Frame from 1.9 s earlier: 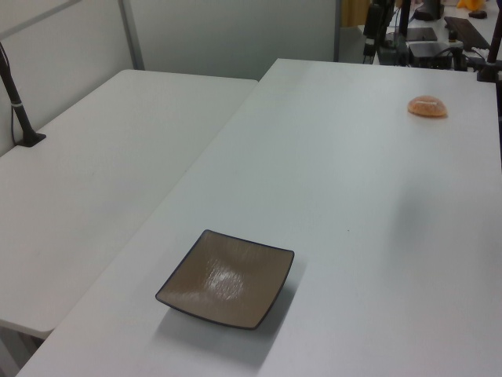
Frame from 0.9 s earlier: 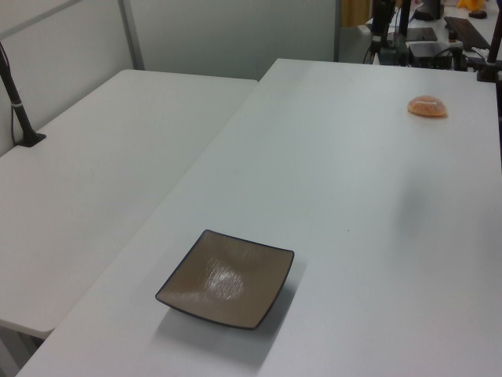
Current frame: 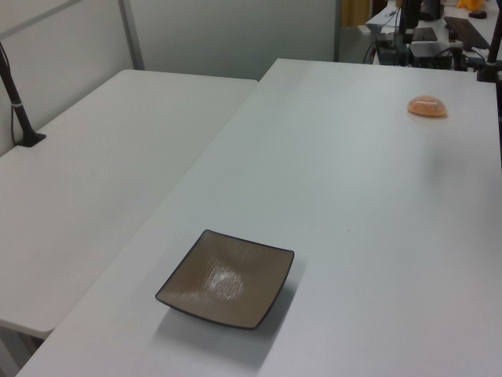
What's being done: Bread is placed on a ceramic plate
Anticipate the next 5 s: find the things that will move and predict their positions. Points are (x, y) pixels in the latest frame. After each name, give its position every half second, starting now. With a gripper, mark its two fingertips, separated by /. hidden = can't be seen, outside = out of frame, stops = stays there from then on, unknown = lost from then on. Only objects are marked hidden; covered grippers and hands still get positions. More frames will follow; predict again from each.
oval bread roll: (428, 107) (428, 107) (428, 107) (428, 107) (428, 107) (428, 107) (428, 107) (425, 93) (421, 74) (396, 60) (355, 70)
gripper: (405, 34)/(406, 44) (428, 33)/(423, 43) (431, 63)/(425, 75) (434, 80)/(427, 93) (433, 92)/(427, 106) (431, 99)/(425, 113) (430, 108)/(427, 115) (429, 108)/(428, 111) (423, 79)/(422, 82) (406, 55)/(406, 57) (359, 75)/(359, 78)

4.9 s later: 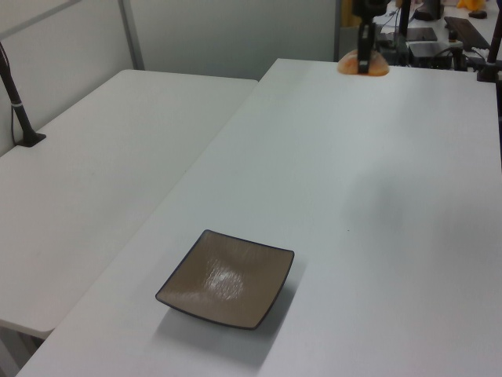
oval bread roll: (363, 64) (306, 114) (253, 194) (236, 244) (233, 268) (230, 273) (229, 279) stops
gripper: (365, 71)/(365, 74) (307, 119)/(306, 122) (254, 198)/(252, 202) (236, 252)/(235, 257) (234, 270)/(231, 280) (236, 258)/(230, 282) (227, 234)/(220, 258) (255, 146)/(245, 163) (342, 72)/(329, 86) (396, 42)/(380, 55) (389, 45)/(379, 59)

